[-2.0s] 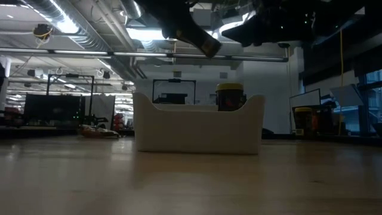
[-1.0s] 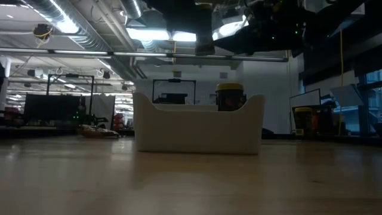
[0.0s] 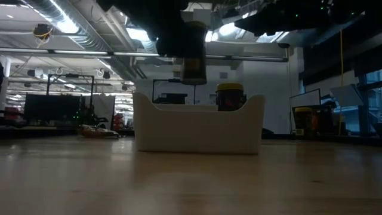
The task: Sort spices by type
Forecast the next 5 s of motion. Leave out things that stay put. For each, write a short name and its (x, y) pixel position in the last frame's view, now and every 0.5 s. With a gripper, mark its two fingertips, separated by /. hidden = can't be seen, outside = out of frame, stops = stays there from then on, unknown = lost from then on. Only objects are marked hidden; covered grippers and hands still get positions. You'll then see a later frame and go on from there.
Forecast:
dark spice jar with yellow lid: (194, 53) (199, 75) (202, 105) (199, 112) stops
robot's left gripper: (197, 56)/(198, 47) (201, 77)/(202, 70) (204, 106)/(206, 101) (201, 113)/(204, 111) (198, 104)/(201, 99) (192, 60)/(194, 52) (184, 50)/(188, 43) (175, 63)/(178, 64) (182, 57)/(185, 56) (178, 61)/(182, 60) (178, 63)/(181, 63)
robot's right gripper: (234, 25)/(234, 25) (234, 24)/(234, 25) (234, 25)/(234, 25) (234, 25)/(234, 25) (234, 26)/(234, 26) (234, 26)/(234, 26) (234, 29)/(234, 29) (242, 55)/(243, 54) (263, 59)/(274, 51) (280, 82)/(290, 77) (283, 90)/(293, 87)

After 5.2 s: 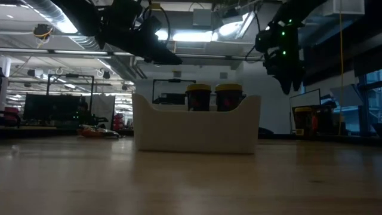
dark spice jar with yellow lid: (303, 123) (303, 123) (302, 123) (298, 123) (295, 123) (292, 124) (293, 124) (283, 110) (255, 76) (226, 59) (218, 56)
robot's left gripper: (179, 62)/(182, 62) (179, 63)/(181, 63) (179, 63)/(181, 63) (179, 64)/(181, 64) (178, 66)/(180, 67) (178, 66)/(180, 67) (178, 66)/(180, 67) (178, 65)/(180, 66) (178, 66)/(180, 67) (185, 60)/(185, 58) (188, 57)/(188, 54)
robot's right gripper: (287, 95)/(297, 91) (293, 109)/(304, 102) (297, 117)/(308, 110) (290, 121)/(302, 117) (291, 127)/(300, 124) (287, 131)/(296, 127) (292, 130)/(296, 128) (287, 122)/(290, 120) (249, 87)/(251, 87) (221, 63)/(222, 66) (204, 56)/(204, 59)

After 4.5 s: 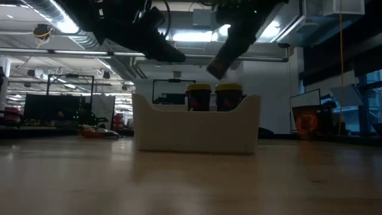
dark spice jar with yellow lid: (226, 59) (218, 56) (210, 53) (204, 49) (201, 43) (197, 37) (188, 41) (176, 53) (176, 78) (175, 96) (173, 105)
robot's left gripper: (185, 60)/(185, 58) (188, 57)/(188, 54) (189, 53)/(189, 52) (188, 54)/(188, 54) (186, 56)/(186, 56) (145, 55)/(145, 55) (137, 47)/(137, 47) stops
robot's right gripper: (221, 63)/(222, 66) (204, 56)/(204, 59) (202, 52)/(202, 56) (199, 50)/(199, 53) (197, 47)/(197, 50) (189, 35)/(190, 40) (176, 31)/(177, 37) (170, 56)/(172, 63) (170, 82)/(171, 87) (169, 104)/(171, 107) (169, 108)/(170, 111)

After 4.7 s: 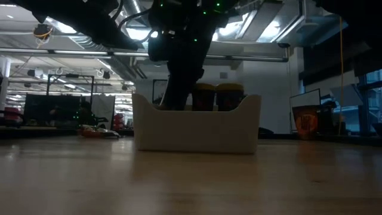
dark spice jar with yellow lid: (175, 102) (172, 106) (169, 110) stops
robot's left gripper: (138, 48)/(138, 48) (138, 48)/(138, 48) (138, 48)/(138, 48) (138, 48)/(138, 48) (138, 48)/(138, 48) (143, 36)/(143, 36) (146, 25)/(146, 25) (153, 33)/(153, 32) (154, 28)/(155, 28) stops
robot's right gripper: (170, 107)/(171, 110) (167, 107)/(169, 110) (167, 95)/(169, 101) (203, 39)/(199, 52) (252, 24)/(246, 40) (302, 33)/(296, 47) outside/(378, 42) outside outside outside outside

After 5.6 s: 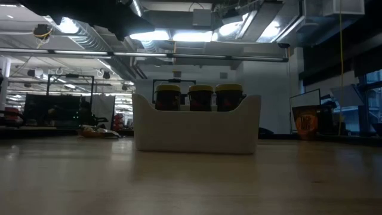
dark spice jar with yellow lid: hidden hidden hidden hidden hidden hidden hidden hidden (380, 29) (374, 46) (294, 67)
robot's left gripper: (154, 29)/(154, 28) (154, 29)/(154, 28) (154, 29)/(154, 28) (154, 29)/(154, 28) (155, 30)/(155, 29) (165, 37)/(165, 36) (165, 37)/(165, 37) (164, 38)/(164, 37) (165, 37)/(165, 37) (165, 37)/(165, 37) (165, 34)/(165, 34)
robot's right gripper: outside outside outside outside outside outside outside outside outside outside (261, 69)/(269, 70)

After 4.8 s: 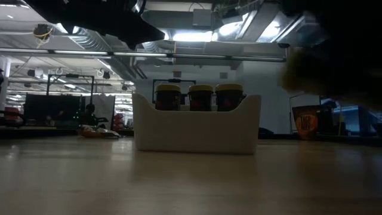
dark spice jar with yellow lid: (335, 80) (232, 48) (237, 45) (236, 40) (210, 28) (195, 25) (192, 25) (187, 35) (178, 55) (174, 84) (175, 100)
robot's left gripper: (165, 36)/(165, 36) (163, 28)/(163, 28) (164, 24)/(163, 23) (186, 35)/(178, 21) (198, 21)/(190, 1) (200, 14)/outside (199, 13)/outside (197, 19)/(193, 5) (192, 45)/(188, 33) (188, 70)/(186, 62) (191, 90)/(189, 84)
robot's right gripper: (327, 99)/(335, 99) (217, 59)/(225, 60) (218, 61)/(225, 59) (229, 50)/(235, 49) (193, 35)/(198, 42) (175, 23)/(179, 32) (175, 20)/(178, 31) (181, 18)/(189, 35) outside/(212, 19) outside/(212, 21) outside/(212, 22)

